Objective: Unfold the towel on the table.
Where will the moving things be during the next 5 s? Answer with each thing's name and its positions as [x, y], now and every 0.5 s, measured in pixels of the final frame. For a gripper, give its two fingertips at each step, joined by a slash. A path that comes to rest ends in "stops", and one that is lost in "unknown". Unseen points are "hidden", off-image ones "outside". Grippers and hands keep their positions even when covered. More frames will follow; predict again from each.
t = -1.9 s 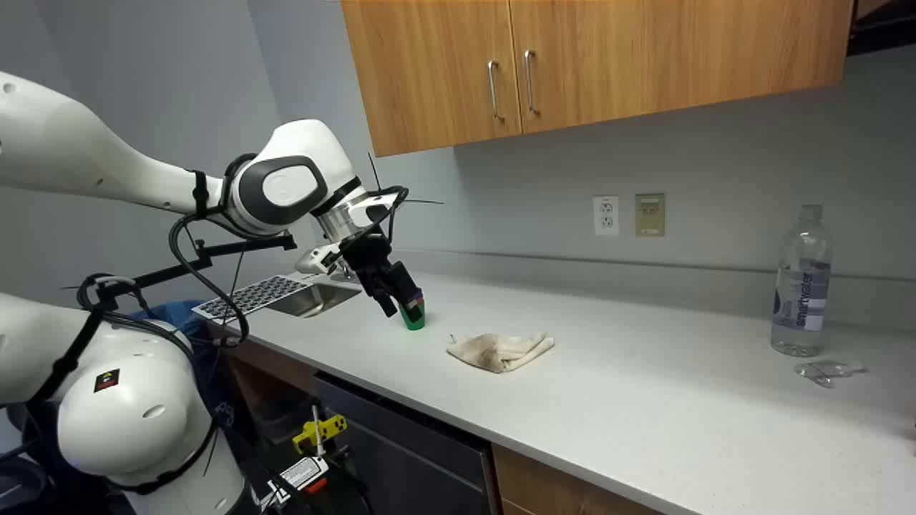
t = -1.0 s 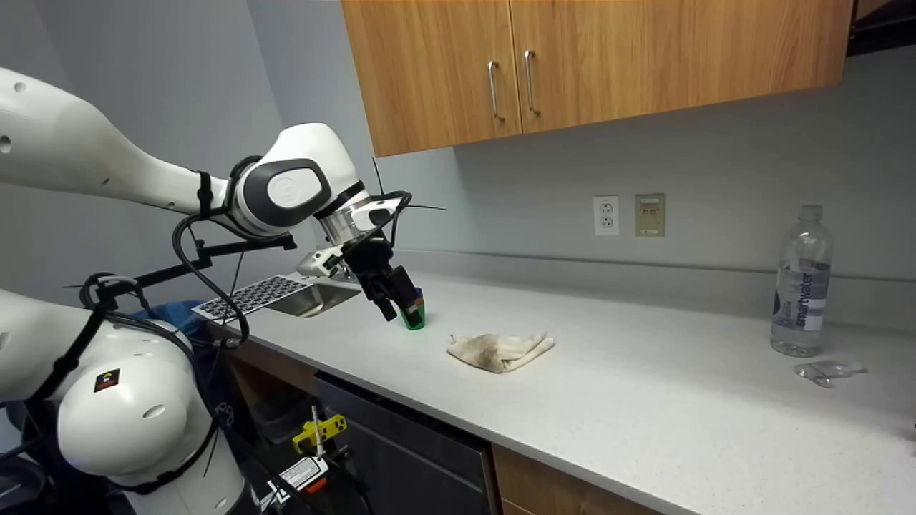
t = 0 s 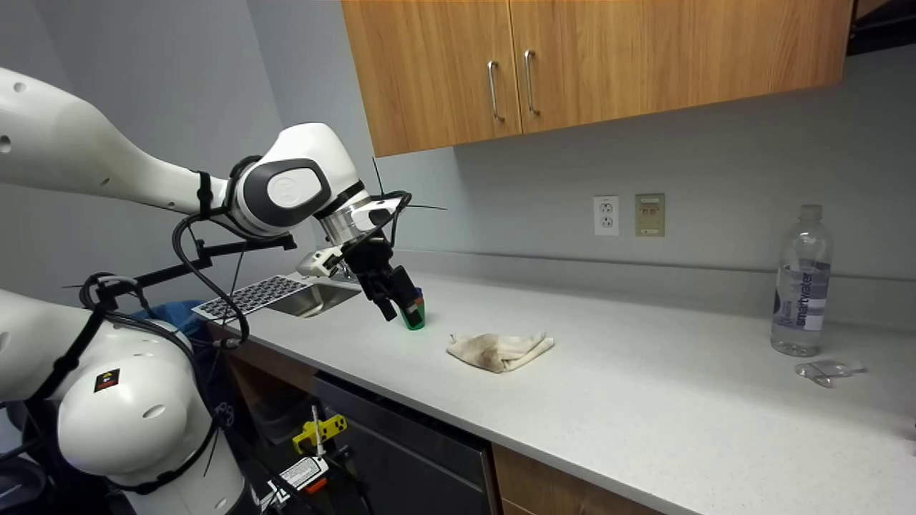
gripper: [417, 323]/[394, 318] [417, 323]/[394, 318] [417, 323]/[394, 318] [421, 313]/[398, 309] [452, 284]/[427, 277] [456, 284]/[431, 277] [456, 285]/[431, 278] [459, 280]/[433, 274] [471, 278]/[444, 271] [479, 292]/[453, 283] [480, 291]/[453, 283]

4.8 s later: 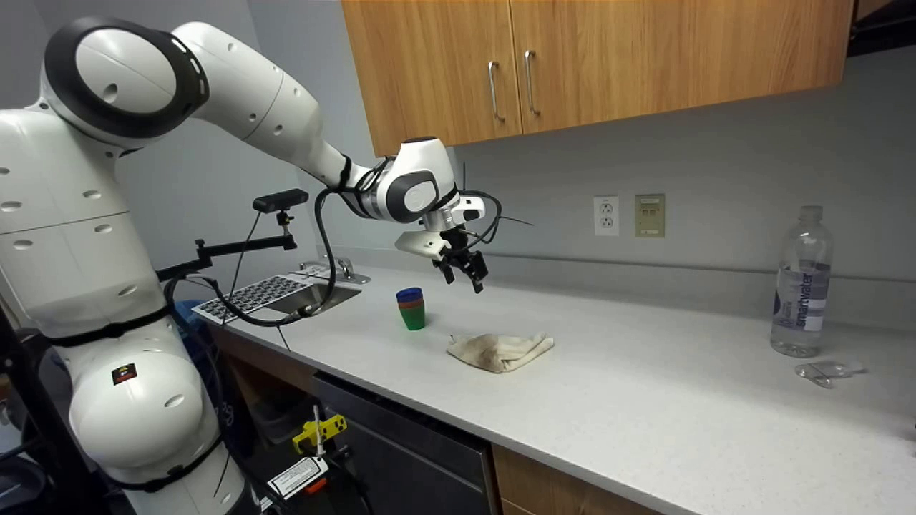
gripper: [479, 291]/[453, 283] [489, 297]/[462, 289] [506, 312]/[480, 301] [522, 322]/[498, 310] [527, 325]/[502, 313] [530, 327]/[505, 315] [544, 329]/[518, 318] [547, 335]/[524, 324] [546, 340]/[530, 331] [543, 338]/[542, 337] [538, 320]/[538, 319]

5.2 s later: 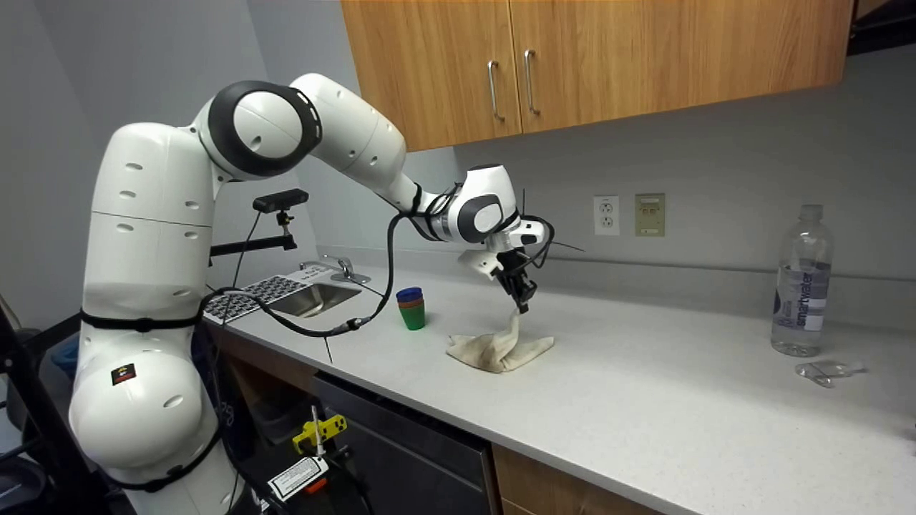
stained beige towel: [499, 349] [495, 354] [492, 360] [484, 365] [474, 372] stops
gripper: [525, 312]/[525, 312] [488, 326]/[488, 325] [455, 353]/[455, 353] [446, 374]/[445, 373] [438, 382]/[429, 374] [452, 352]/[430, 343] [462, 322]/[436, 318] [474, 332]/[447, 327] [472, 336]/[445, 332] [469, 339]/[442, 335] [474, 344]/[451, 340]

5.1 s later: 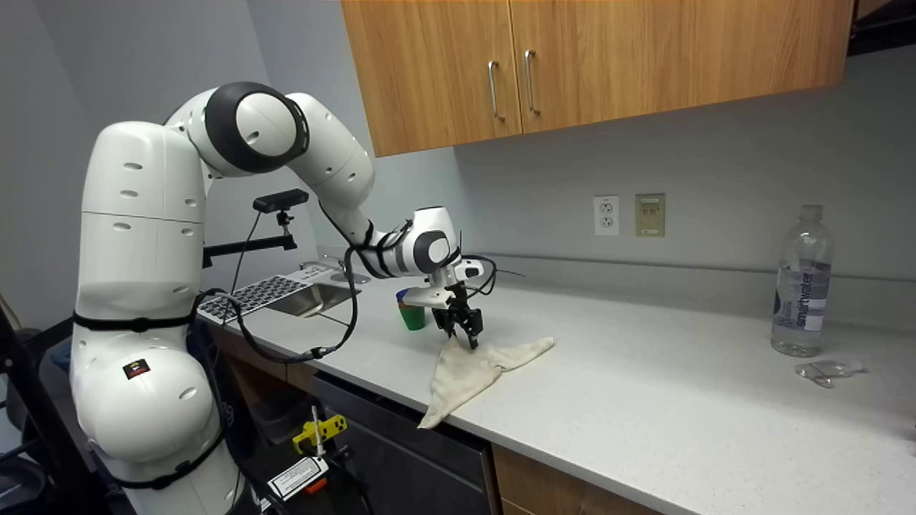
stained beige towel: [474, 372] [474, 372] [474, 372] [474, 372] [474, 372] [474, 372] [475, 373] [476, 373] [478, 376] [483, 381] [493, 387]
gripper: [475, 347]/[455, 343] [469, 353]/[465, 352] [469, 351]/[461, 349] [464, 338]/[442, 332] [462, 345]/[438, 338] [461, 349]/[450, 345] [470, 341]/[469, 340] [488, 341]/[487, 340] [516, 352]/[516, 352] [547, 367]/[546, 367] [559, 378]/[556, 378]

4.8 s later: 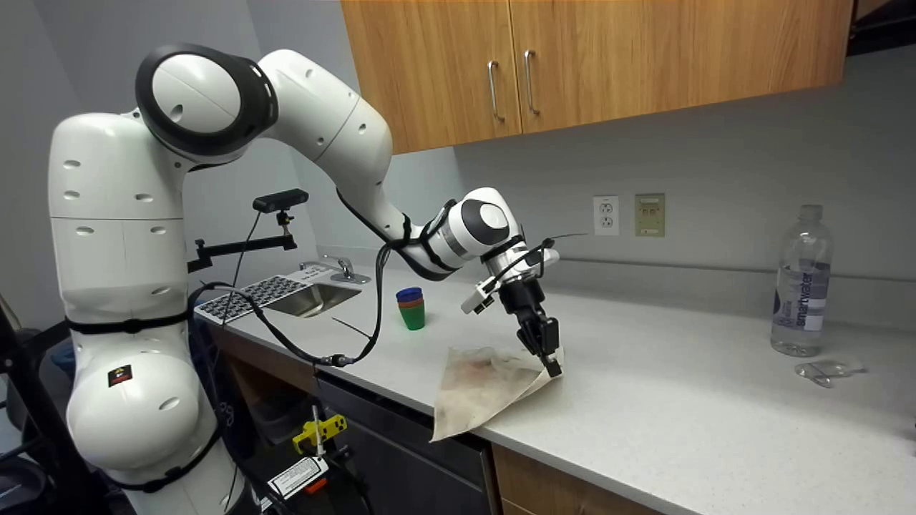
gripper: [557, 374]/[557, 374] [560, 371]/[550, 372] [538, 326]/[518, 328] [503, 318]/[479, 314] [475, 331]/[463, 327] [467, 344]/[466, 344] [468, 356]/[468, 356] [464, 359]/[464, 359] [462, 357]/[461, 357] [480, 338]/[479, 338] [466, 342]/[466, 342]

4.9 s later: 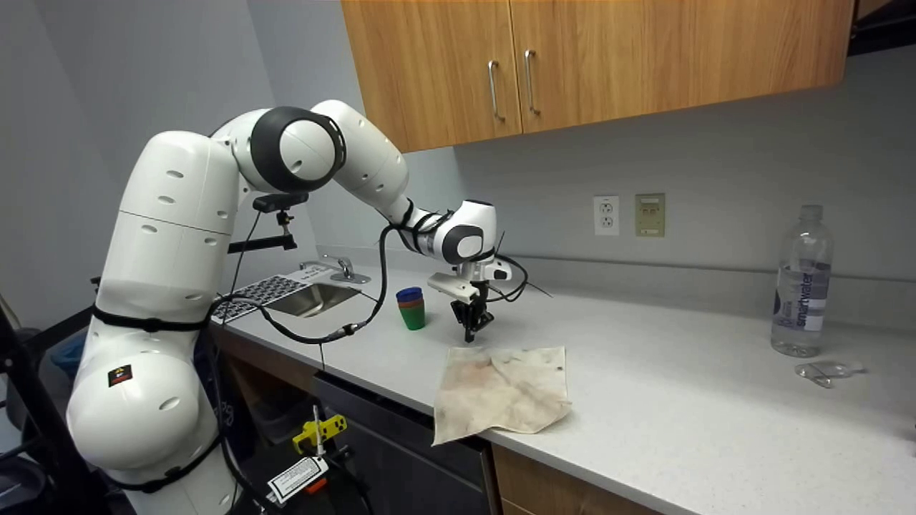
stained beige towel: [498, 391] [498, 391] [497, 386] [496, 380] [495, 373] stops
gripper: [471, 342]/[471, 341] [454, 351]/[454, 351] [455, 364]/[455, 364] [461, 354]/[461, 354] [479, 337]/[478, 337] [482, 333]/[482, 333] [465, 332]/[465, 332] [465, 321]/[464, 321] [470, 300]/[470, 300] [483, 276]/[466, 274] [497, 261]/[468, 257]

